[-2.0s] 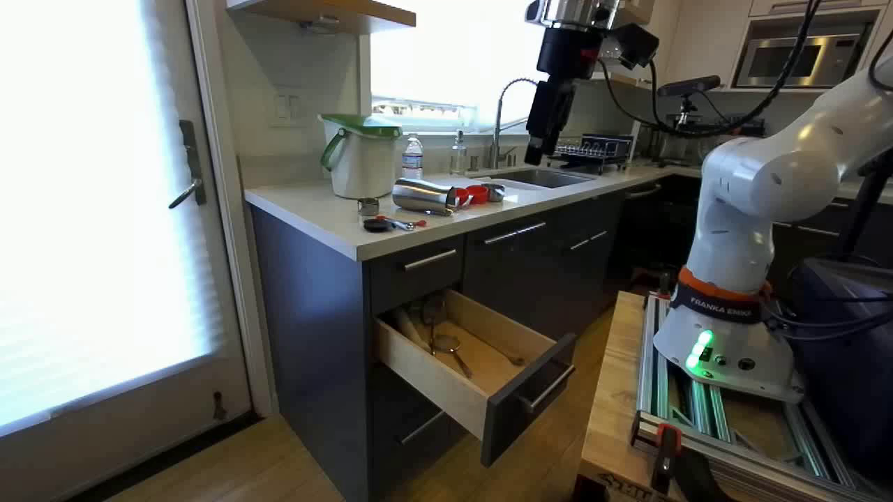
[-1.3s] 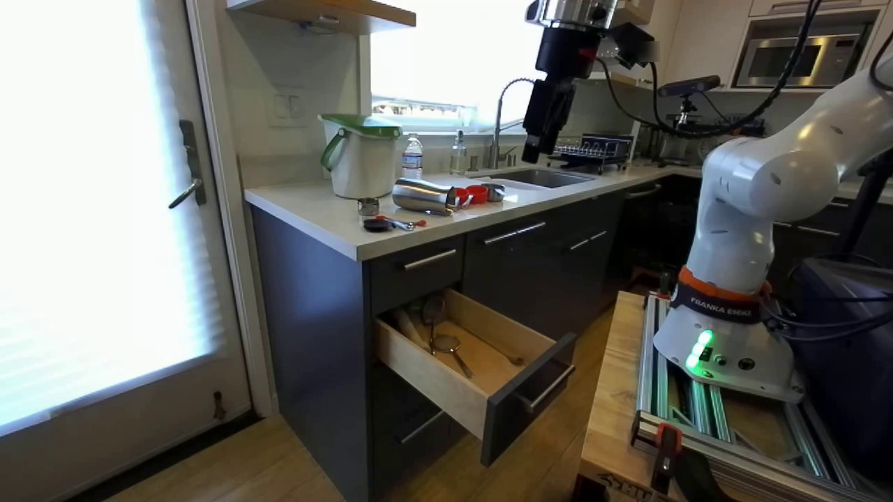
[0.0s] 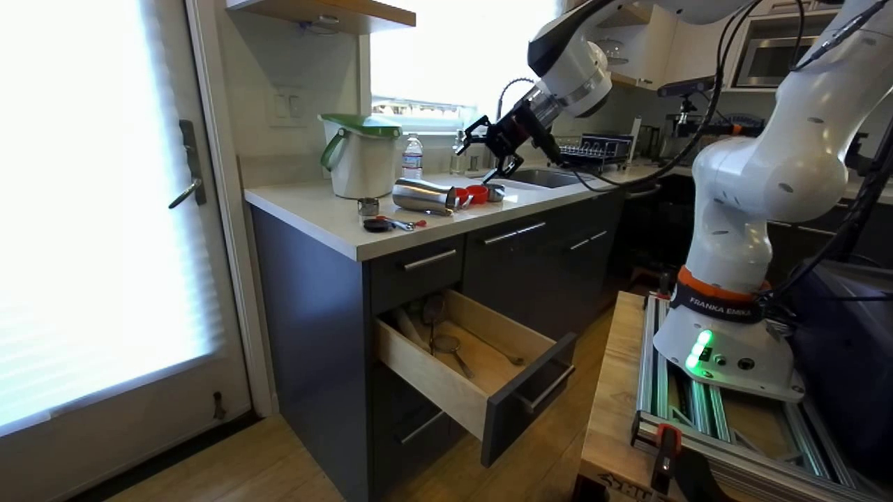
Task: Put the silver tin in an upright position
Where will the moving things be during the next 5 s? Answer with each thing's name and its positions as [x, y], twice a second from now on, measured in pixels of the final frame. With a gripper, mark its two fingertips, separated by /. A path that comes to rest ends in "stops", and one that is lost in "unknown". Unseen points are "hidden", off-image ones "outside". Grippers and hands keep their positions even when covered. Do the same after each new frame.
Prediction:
silver metal tin: [423, 197] [423, 197] [423, 197] [423, 197] [423, 197] [423, 197] [423, 196] [423, 196] [422, 194] [421, 185] [428, 168]
gripper: [482, 182]/[458, 156] [480, 180]/[456, 154] [480, 177]/[458, 149] [471, 176]/[455, 146] [461, 194]/[446, 164] [454, 208]/[440, 179] [454, 204]/[441, 175] [445, 197]/[438, 180] [439, 185]/[438, 181] [436, 174]/[435, 172] [440, 149]/[439, 148]

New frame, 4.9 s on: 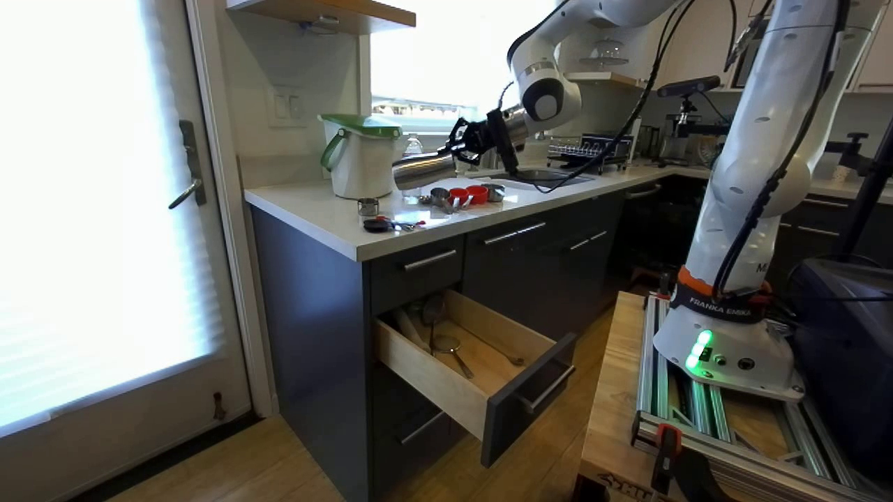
silver metal tin: [424, 170] [438, 161] [451, 151] [460, 138] [459, 116] [458, 94] [449, 96] [432, 118] [423, 138] [416, 153] [412, 165]
gripper: [439, 155]/[439, 154] [428, 151]/[427, 150] [455, 161]/[454, 160] [466, 97]/[464, 96] [467, 59]/[466, 58] [466, 60]/[465, 59] [449, 68]/[447, 68] [431, 94]/[430, 95] [420, 119]/[419, 119] [414, 134]/[413, 135] [407, 153]/[406, 153]

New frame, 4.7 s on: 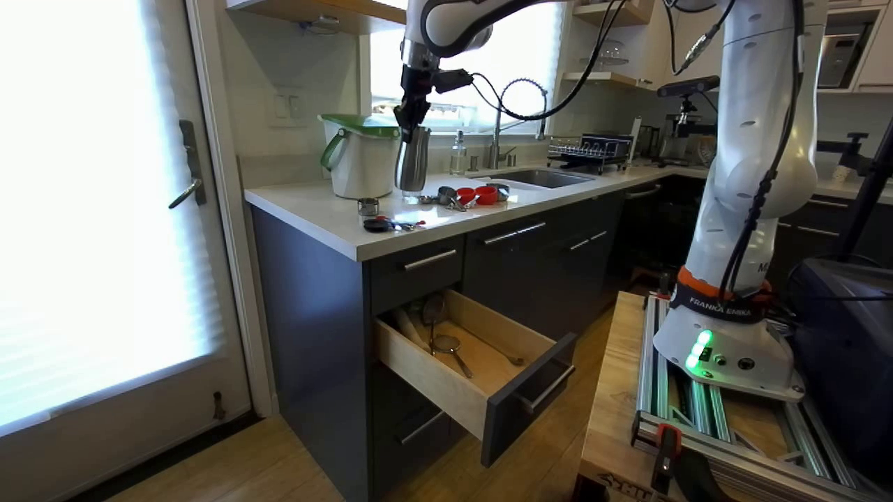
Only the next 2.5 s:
silver metal tin: [412, 159] [412, 170] [412, 181] stops
gripper: [409, 142]/[407, 143] [408, 159]/[407, 160] [410, 164]/[409, 165] [411, 163]/[408, 165] [415, 149]/[402, 157] [425, 129]/[408, 135]

